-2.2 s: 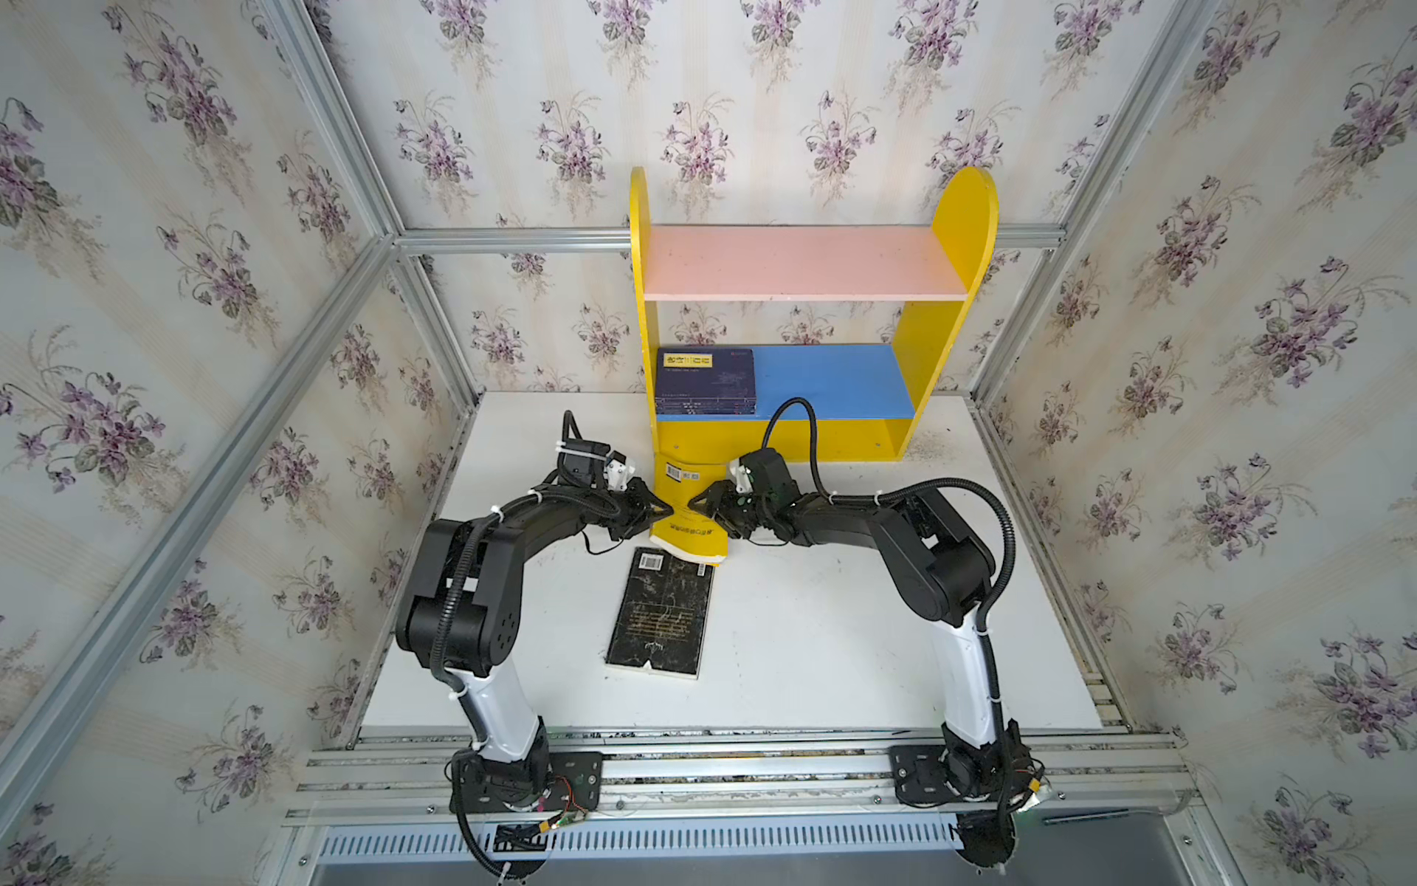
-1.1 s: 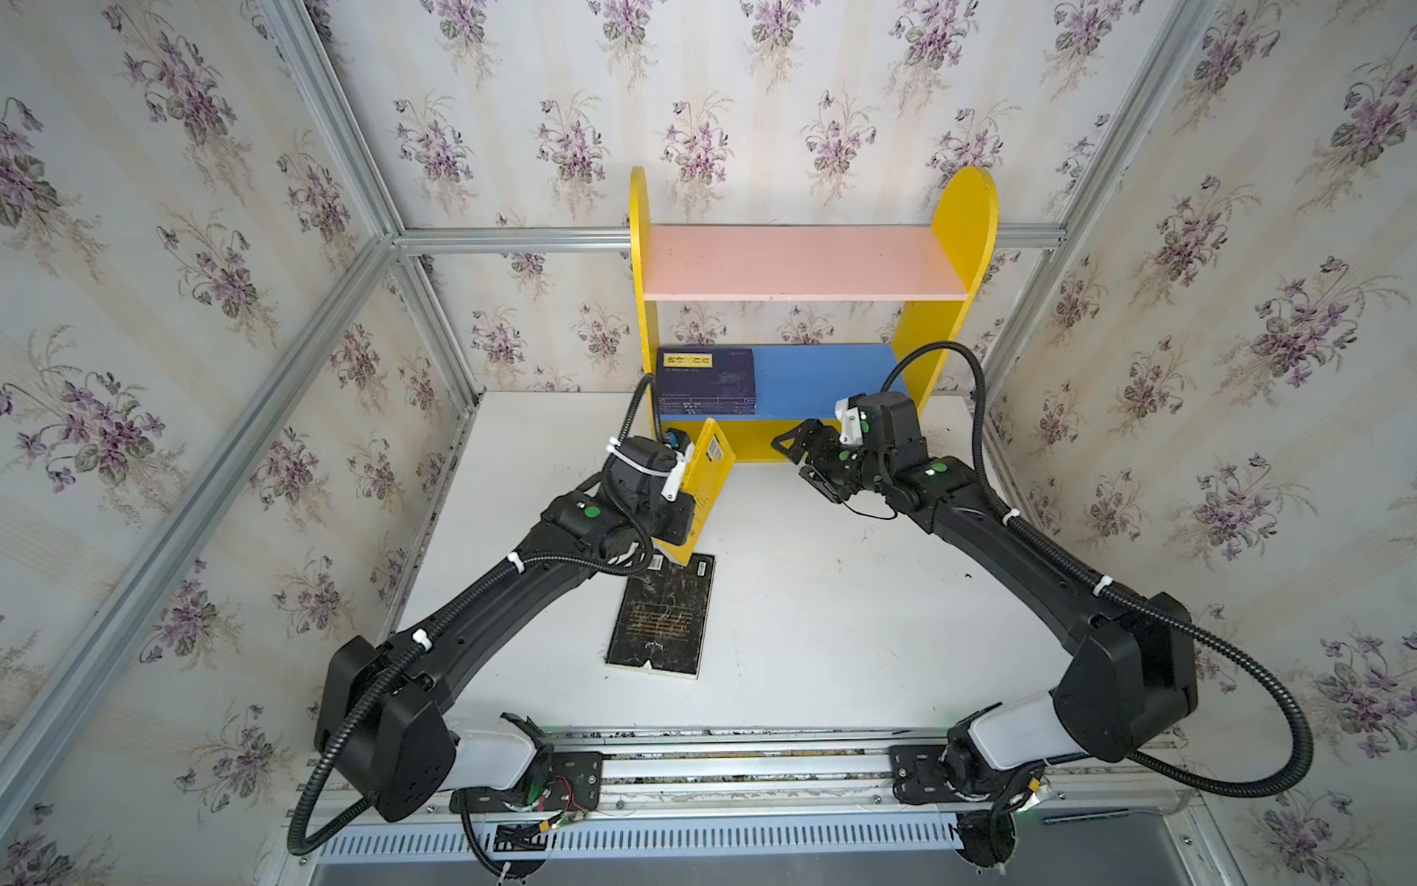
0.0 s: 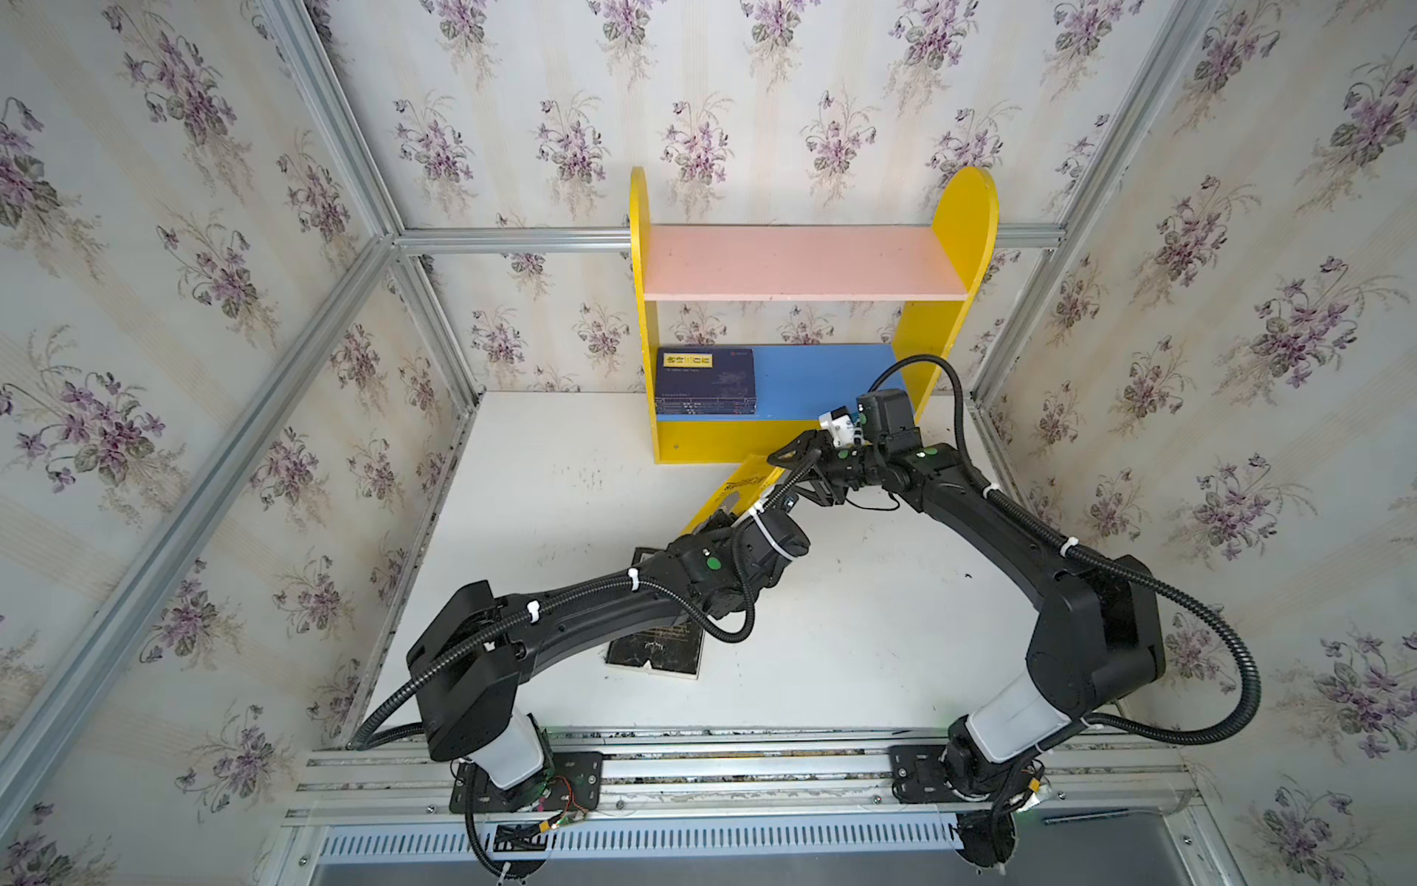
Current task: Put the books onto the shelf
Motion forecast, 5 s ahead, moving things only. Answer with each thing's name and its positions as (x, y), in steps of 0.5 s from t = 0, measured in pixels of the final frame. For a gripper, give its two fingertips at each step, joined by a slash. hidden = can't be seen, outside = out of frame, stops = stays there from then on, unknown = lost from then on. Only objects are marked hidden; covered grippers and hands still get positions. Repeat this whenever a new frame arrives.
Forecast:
yellow book: (726, 505) (728, 503) (751, 482) (771, 451) (782, 421) (782, 420) (782, 419) (800, 418) stops
robot's left gripper: (725, 519)/(731, 525) (725, 523)/(732, 531) (676, 502)/(735, 517) (711, 525)/(753, 504) (735, 501)/(753, 470) (739, 464)/(742, 448) (744, 440)/(746, 435) (763, 438)/(766, 433) (765, 427)/(767, 422) (751, 425)/(754, 420) (743, 424)/(745, 420)
robot's right gripper: (769, 459)/(786, 483) (768, 474)/(770, 477) (789, 462)/(792, 468) (820, 434)/(820, 440) (832, 419)/(831, 425) (834, 414)/(833, 419) (836, 418)/(833, 437) (830, 430)/(829, 449) (834, 428)/(832, 450) (848, 415)/(845, 431) (846, 428)/(845, 433)

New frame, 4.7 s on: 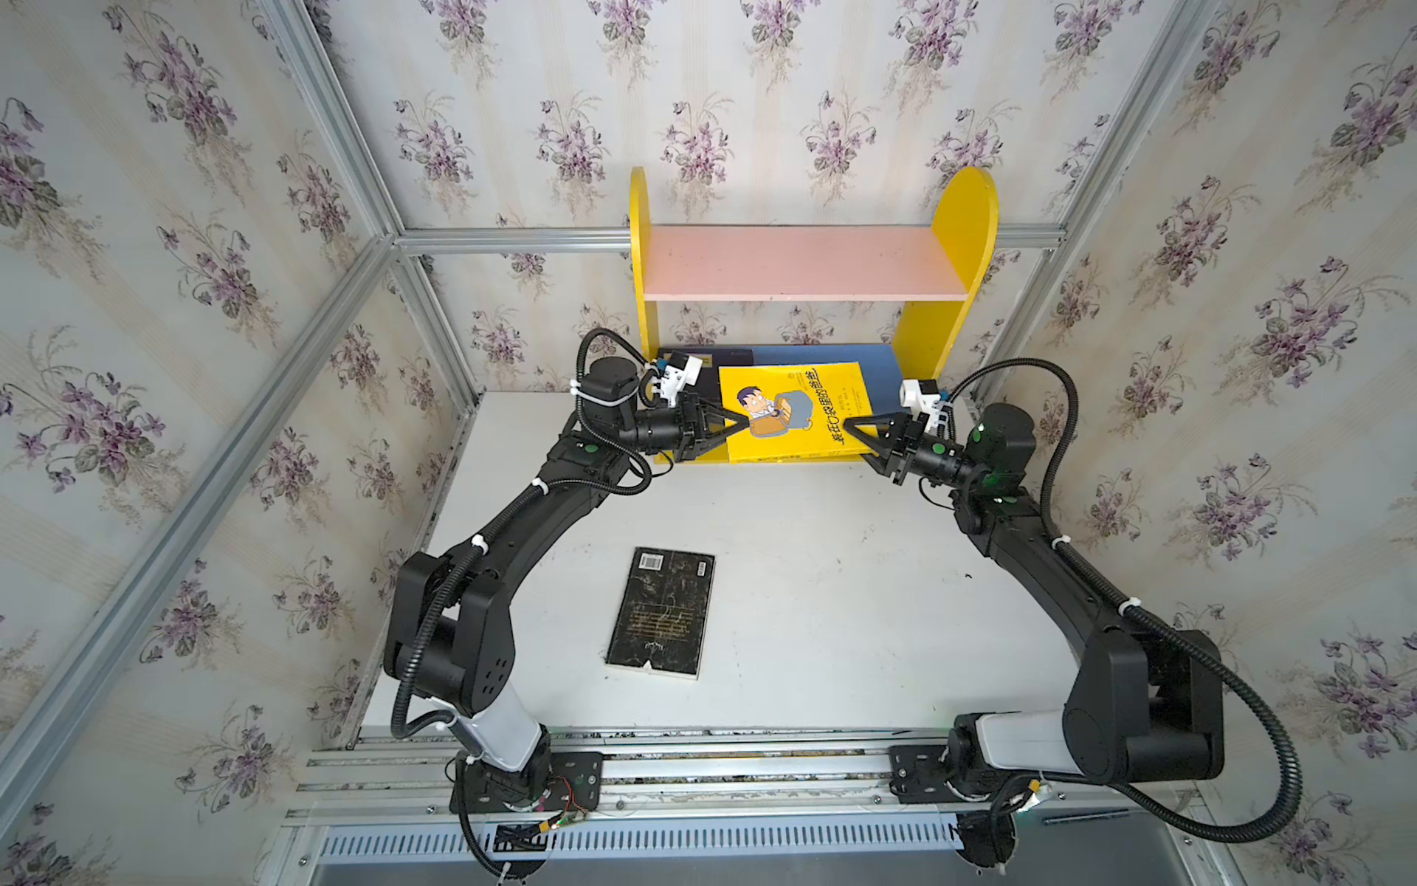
yellow book: (797, 412) (797, 408) (781, 383) (765, 358) (748, 334) (748, 331) (747, 327) (746, 323) (748, 322) stops
robot's left gripper: (745, 426)/(747, 421) (733, 419)/(738, 410) (690, 437)/(709, 415) (698, 403)/(715, 380) (678, 360)/(688, 338) (682, 378)/(691, 358) (680, 393)/(690, 373) (691, 383)/(695, 374) (695, 374)/(697, 369) (692, 363)/(694, 359) (687, 355)/(689, 351)
robot's right gripper: (845, 424)/(843, 433) (847, 422)/(846, 428) (848, 368)/(846, 373) (848, 350)/(845, 355) (795, 350)/(795, 354) (779, 354)/(779, 358) (798, 350)/(797, 354) stops

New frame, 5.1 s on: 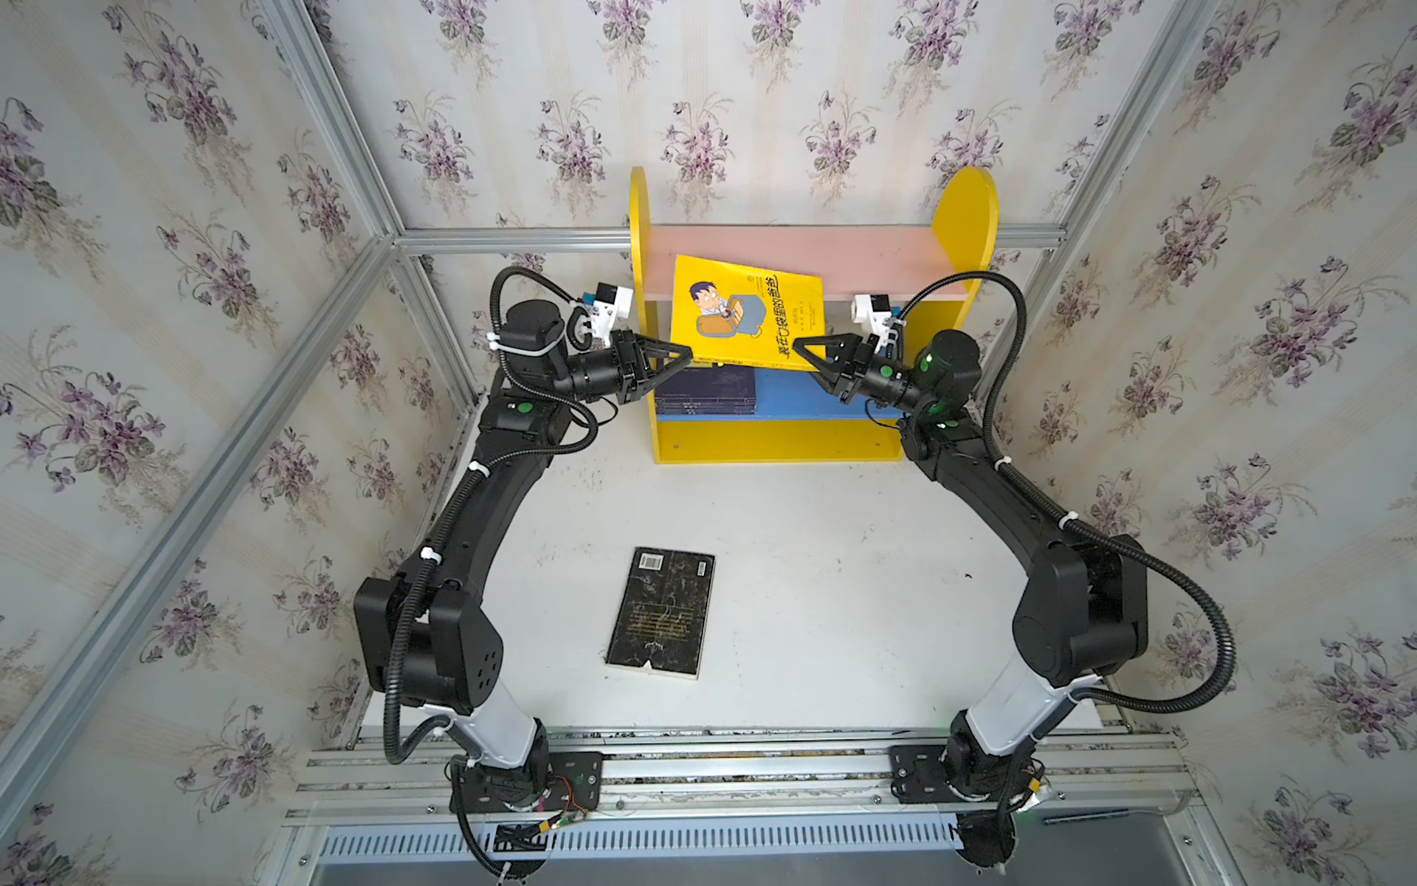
yellow book: (748, 312) (748, 274) (731, 252) (720, 250) (720, 259) (719, 263) (715, 254) (713, 250) (714, 256) stops
robot's left gripper: (687, 355)/(689, 351) (637, 339)/(648, 317) (607, 363)/(622, 332) (608, 367)/(623, 333) (612, 369)/(627, 336) (614, 378)/(630, 343) (615, 382)/(630, 347) (615, 387)/(630, 353) (615, 408)/(631, 374) (612, 433)/(630, 399) (608, 438)/(628, 404)
robot's right gripper: (794, 344)/(793, 351) (796, 299)/(796, 304) (771, 265)/(772, 270) (759, 265)/(761, 274) (774, 262)/(785, 282) (780, 271)/(793, 281) (764, 260)/(777, 268) (766, 256)/(783, 268) (797, 285)/(823, 295) (766, 321)/(792, 319) (767, 314)/(793, 312)

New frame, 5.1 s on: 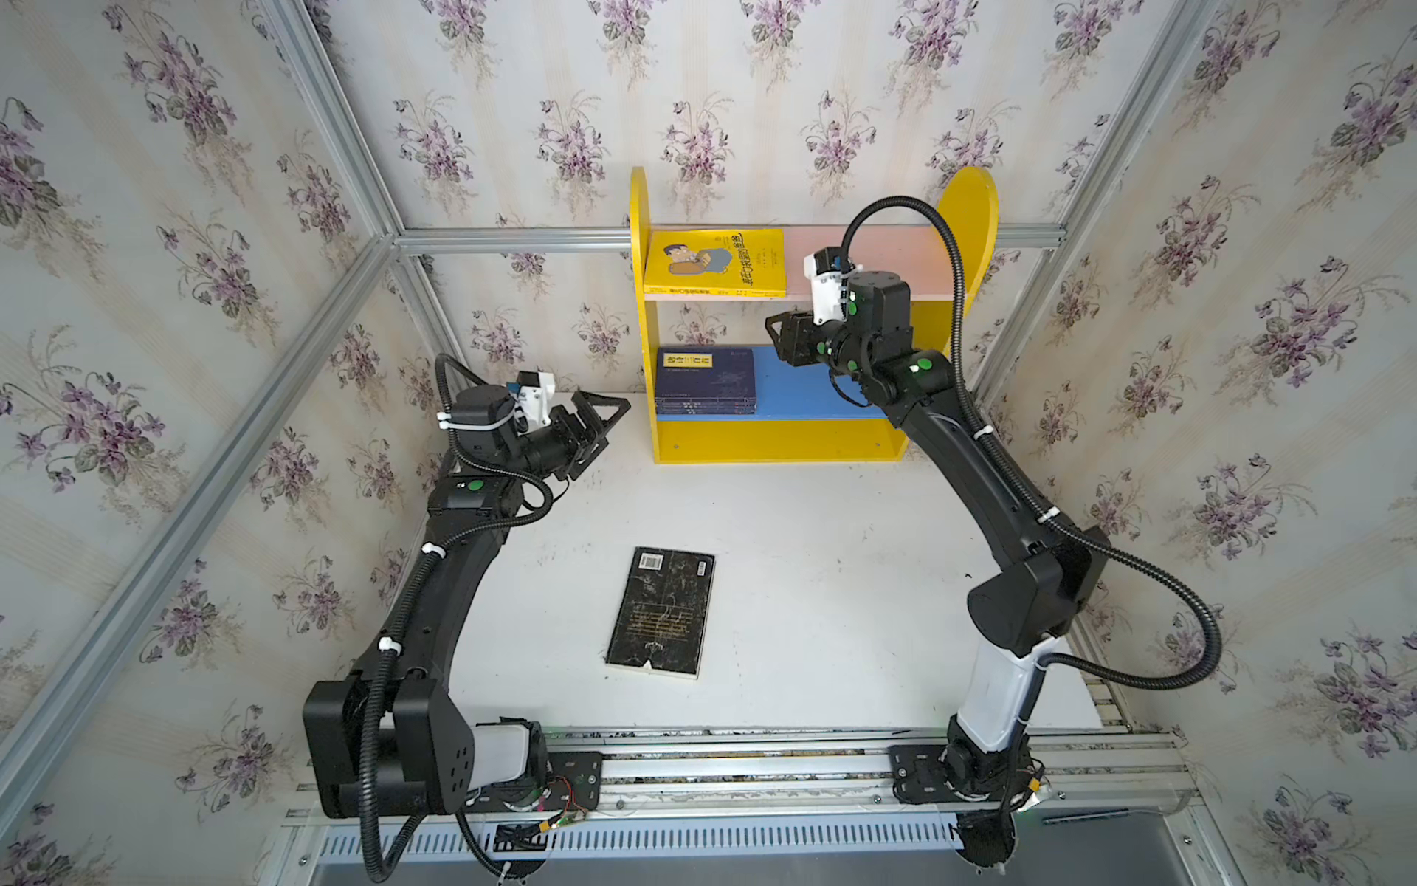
robot's right gripper: (767, 322)/(795, 319) (785, 307)/(821, 304) (768, 293)/(808, 286) (766, 297)/(807, 289) (772, 293)/(810, 289) (768, 286)/(804, 285) (763, 291)/(809, 287) (755, 261)/(810, 255) (756, 259)/(814, 258) (754, 262)/(810, 267) (742, 274)/(794, 280)

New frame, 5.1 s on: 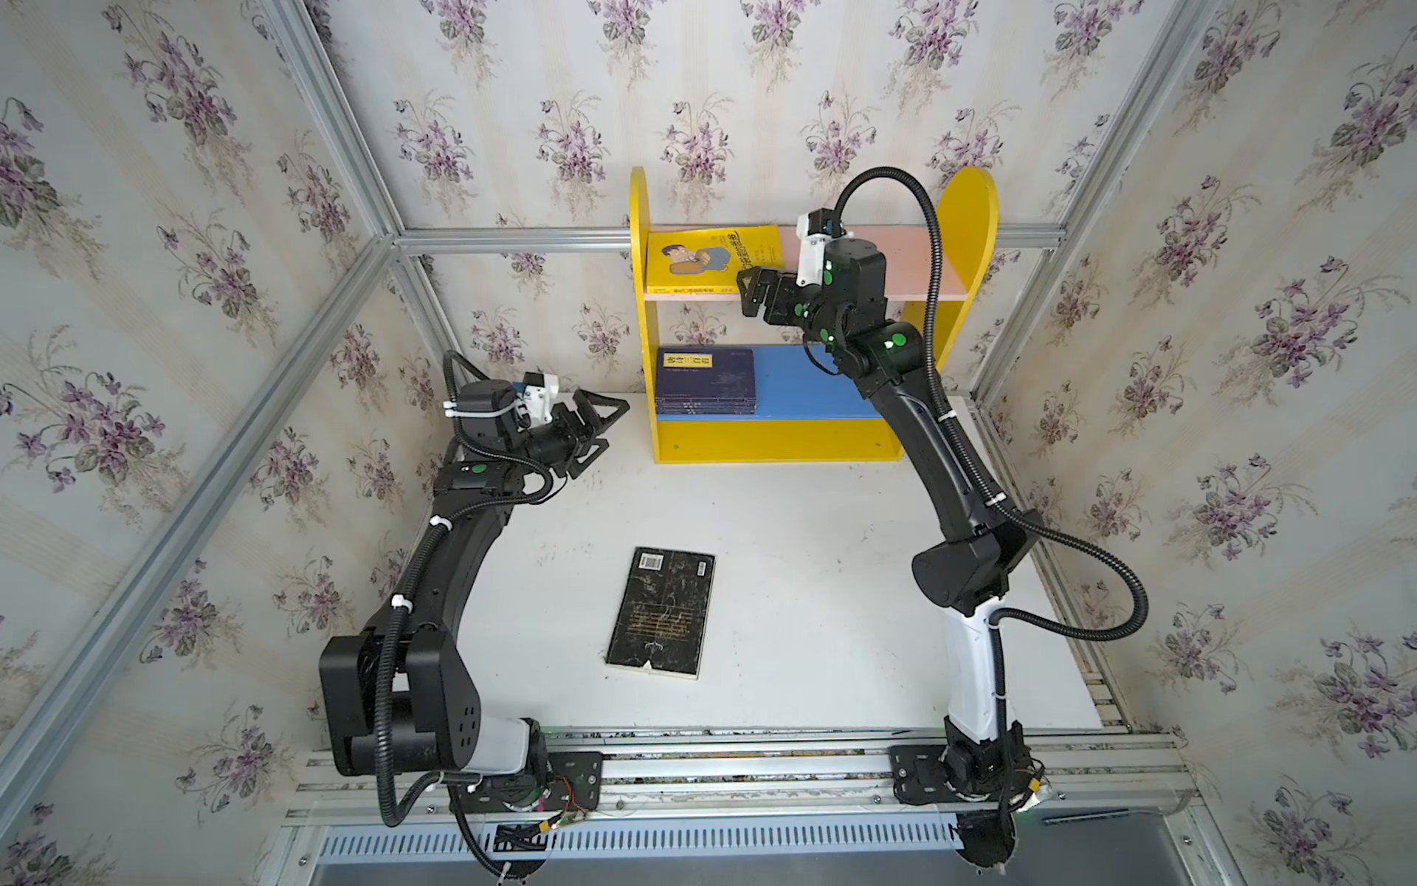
black book: (662, 611) (662, 611) (662, 611) (662, 611) (662, 611) (669, 610) (688, 603) (703, 578) (710, 562) (710, 559) (706, 549)
robot's left gripper: (608, 441)/(627, 405) (606, 441)/(625, 406) (604, 448)/(623, 413) (601, 536)/(630, 502) (612, 615)/(652, 586) (625, 619)/(665, 592) (645, 618)/(681, 591) (668, 609)/(700, 575) (671, 574)/(703, 541) (673, 581)/(704, 547) (676, 563)/(701, 527)
robot's right gripper: (741, 274)/(793, 280) (734, 277)/(783, 282) (746, 267)/(799, 270) (773, 392)/(827, 389) (759, 506)/(804, 514) (721, 555)/(756, 556) (727, 591)/(748, 589) (716, 554)/(732, 554) (728, 537)/(749, 538) (735, 549)/(750, 550) (724, 540)/(735, 540)

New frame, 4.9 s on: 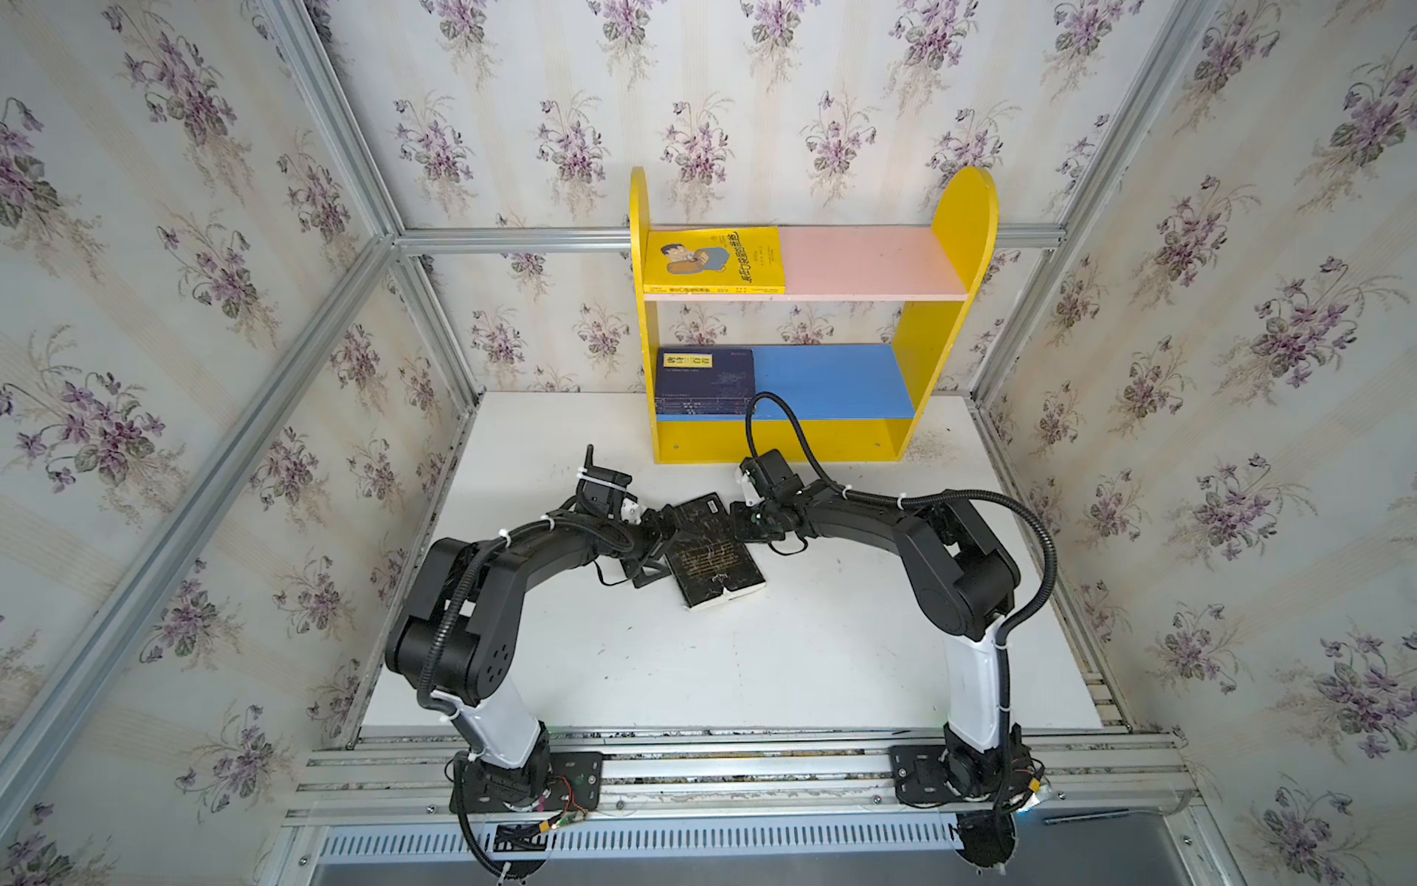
black book: (706, 549) (704, 543) (696, 543) (695, 530) (675, 535) (672, 542) (679, 544) (689, 536) (689, 534) (695, 519) (707, 488)
robot's left gripper: (674, 569)/(702, 534) (685, 542)/(701, 513) (682, 547)/(691, 535) (679, 525)/(686, 520) (667, 537)/(675, 537) (672, 546)/(680, 551) (680, 550)/(686, 557) (692, 543)/(698, 550) (688, 519)/(719, 552) (674, 495)/(728, 514) (638, 501)/(677, 481)
robot's right gripper: (725, 541)/(736, 541) (714, 540)/(725, 541) (713, 543)/(728, 544) (716, 510)/(739, 514) (739, 469)/(769, 493) (731, 476)/(760, 516) (721, 479)/(742, 515) (719, 500)/(729, 519) (723, 506)/(726, 513) (727, 490)/(730, 496) (736, 462)/(739, 467)

